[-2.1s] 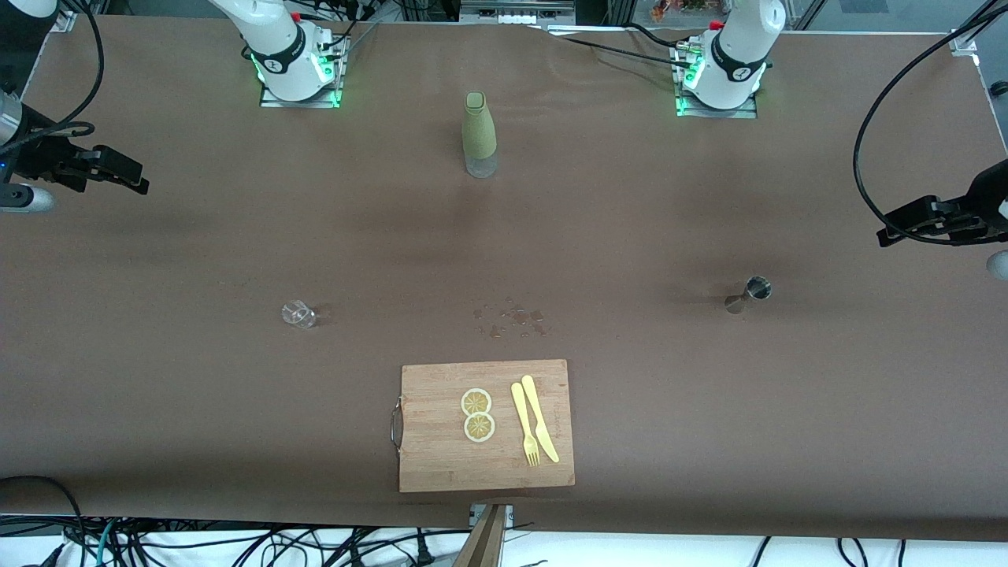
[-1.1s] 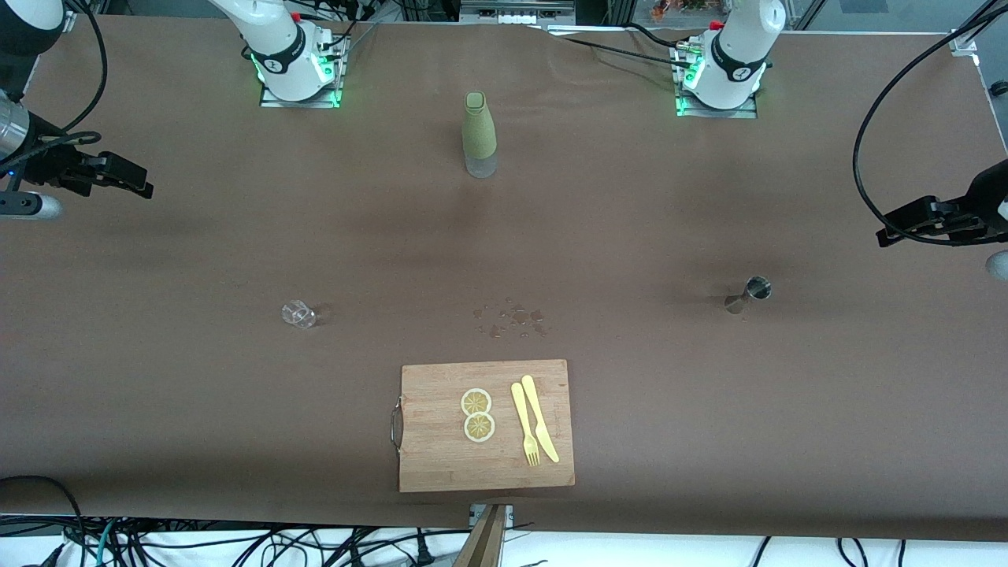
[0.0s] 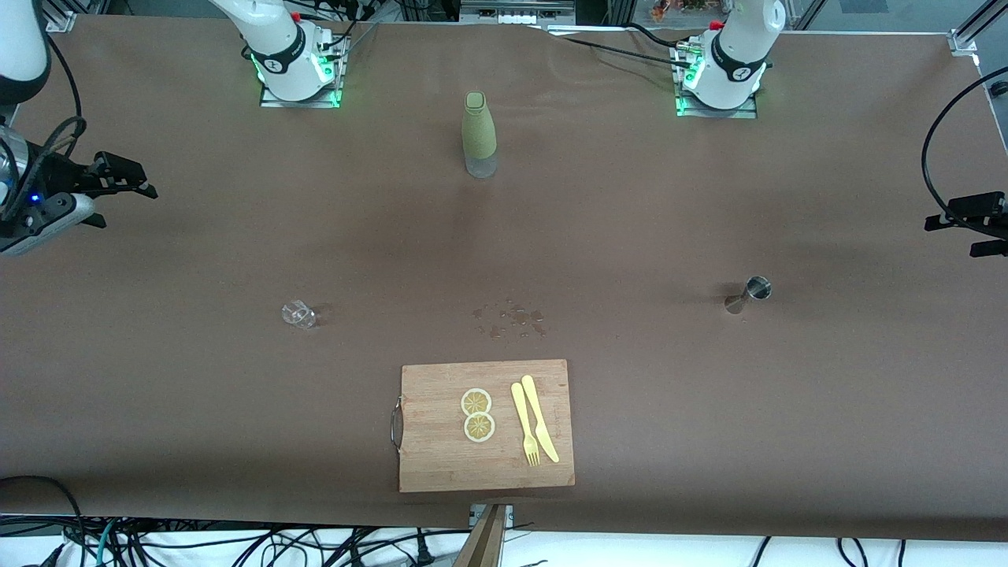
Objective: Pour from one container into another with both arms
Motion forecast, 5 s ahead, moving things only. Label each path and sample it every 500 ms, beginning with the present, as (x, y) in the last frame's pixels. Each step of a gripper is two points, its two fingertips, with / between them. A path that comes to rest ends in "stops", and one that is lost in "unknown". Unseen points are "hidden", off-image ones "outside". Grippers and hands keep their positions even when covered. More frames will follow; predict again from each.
small clear glass: (298, 313) (298, 313) (298, 313) (298, 313) (298, 313) (298, 313) (298, 313) (297, 313) (299, 310) (317, 310) (358, 314)
robot's left gripper: (928, 225)/(970, 249) (931, 211)/(949, 246) (887, 209)/(887, 253) (851, 219)/(850, 264) (817, 240)/(822, 282) (784, 264)/(790, 305) (759, 275)/(763, 316) (744, 275)/(745, 316) (741, 277)/(742, 314) (737, 287)/(738, 302) (737, 292)/(738, 302)
robot's right gripper: (103, 221)/(151, 194) (122, 249)/(149, 208) (176, 286)/(186, 239) (222, 334)/(229, 289) (274, 334)/(278, 293) (298, 334)/(301, 293) (311, 330)/(313, 293) (321, 325)/(322, 301) (324, 311)/(324, 306) (345, 307)/(345, 301) (387, 313)/(386, 307)

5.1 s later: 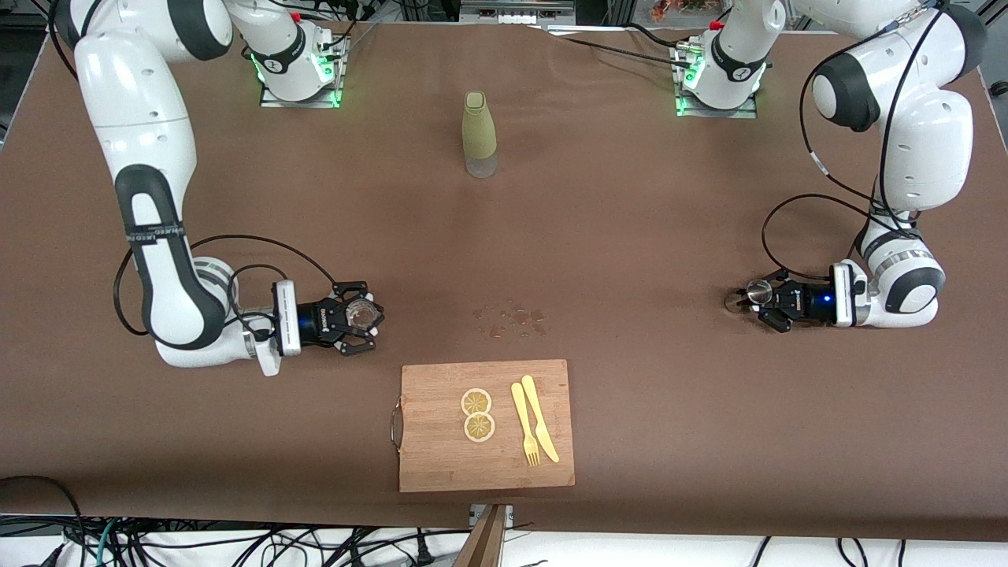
small clear glass: (362, 315) (420, 316) (482, 305) (510, 293) (529, 284) stops
metal jigger: (750, 298) (719, 306) (650, 322) (588, 325) (554, 317) (544, 313) (543, 311) stops
robot's left gripper: (737, 294)/(737, 303) (710, 303)/(710, 313) (641, 319)/(640, 329) (578, 321)/(578, 331) (543, 312)/(543, 322) (536, 308)/(535, 318) (534, 305)/(533, 315) (529, 299)/(528, 308) stops
robot's right gripper: (392, 314)/(391, 308) (446, 318)/(446, 311) (502, 312)/(503, 306) (527, 302)/(528, 296) (545, 292)/(546, 286) (541, 291)/(542, 285) (527, 298)/(529, 292) (531, 294)/(532, 288) (529, 296)/(530, 290) stops

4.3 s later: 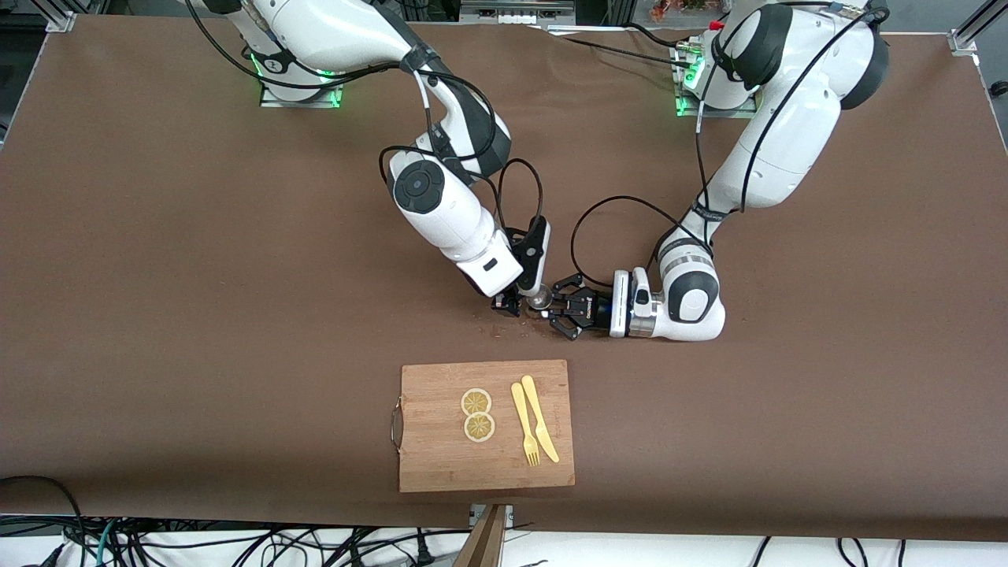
small clear glass: (531, 290) (532, 290) (533, 290) (534, 290) (534, 290) (532, 290) (507, 296) (465, 306) (424, 317) (355, 321) (275, 323)
metal jigger: (539, 306) (539, 306) (539, 306) (539, 306) (539, 306) (539, 306) (564, 307) (608, 311) (653, 314) (708, 308) (767, 297)
robot's left gripper: (529, 298)/(528, 308) (529, 298)/(528, 308) (528, 297)/(527, 307) (528, 297)/(527, 307) (528, 297)/(527, 307) (528, 297)/(527, 307) (528, 297)/(527, 307) (545, 305)/(544, 315) (625, 313)/(625, 323) (714, 307)/(715, 317) (760, 298)/(762, 307)
robot's right gripper: (525, 298)/(526, 292) (523, 299)/(524, 293) (524, 298)/(525, 292) (523, 298)/(524, 293) (522, 299)/(523, 293) (526, 297)/(527, 291) (532, 299)/(534, 293) (523, 311)/(524, 304) (462, 324)/(463, 317) (357, 328)/(357, 322) (294, 329)/(295, 323)

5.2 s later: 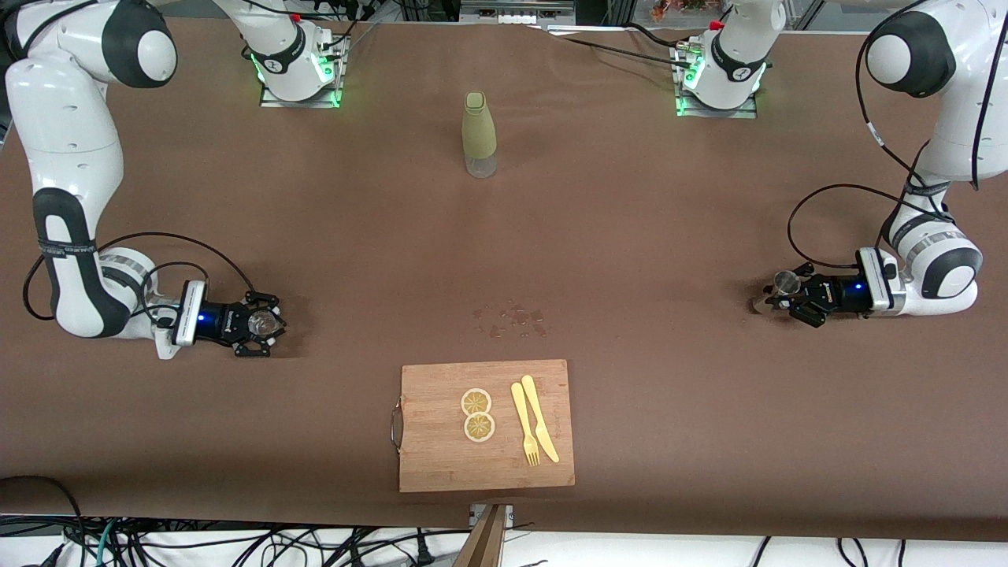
robot's left gripper: (764, 292)/(766, 301) (765, 288)/(767, 297) (762, 286)/(764, 295) (778, 275)/(786, 309) (863, 265)/(868, 307) (918, 265)/(932, 299) (919, 263)/(958, 301) (946, 251)/outside (888, 240)/(953, 244) (900, 214)/(967, 217) (867, 210)/(936, 215)
robot's right gripper: (292, 330)/(293, 325) (291, 336)/(293, 326) (259, 349)/(269, 310) (198, 322)/(203, 279) (139, 281)/(144, 239) (69, 229)/(104, 196) (55, 190)/(116, 186) (67, 177)/(127, 178) (51, 178)/(112, 180) (55, 189)/(118, 190) (57, 190)/(119, 191)

